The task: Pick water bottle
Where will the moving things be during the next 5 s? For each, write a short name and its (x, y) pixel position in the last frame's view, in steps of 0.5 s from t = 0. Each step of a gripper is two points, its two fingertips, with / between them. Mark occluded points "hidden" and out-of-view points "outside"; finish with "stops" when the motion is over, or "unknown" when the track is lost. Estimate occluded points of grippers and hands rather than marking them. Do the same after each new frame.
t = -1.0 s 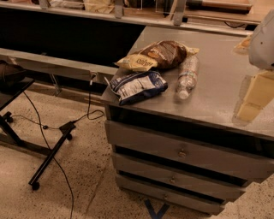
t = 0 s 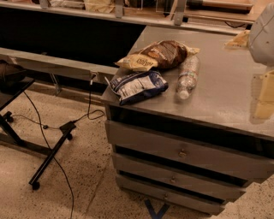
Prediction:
robot gripper: (225, 46)/(254, 121) (221, 46)/(258, 122) (213, 45)/(248, 115) (201, 42)/(238, 104) (191, 34)/(234, 89) (189, 34)/(235, 87) (187, 39)/(235, 84) (181, 46)/(232, 81) (173, 54)/(223, 79) (171, 61)/(219, 81) (169, 67)/(215, 83)

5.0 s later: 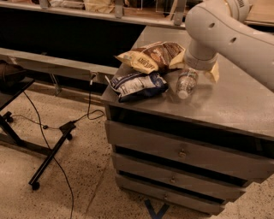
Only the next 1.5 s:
clear plastic water bottle: (188, 76) (193, 77) (196, 74) (198, 70)
robot gripper: (169, 67)/(215, 83) (180, 73)/(207, 82) (185, 72)/(205, 80) (186, 69)/(206, 78)

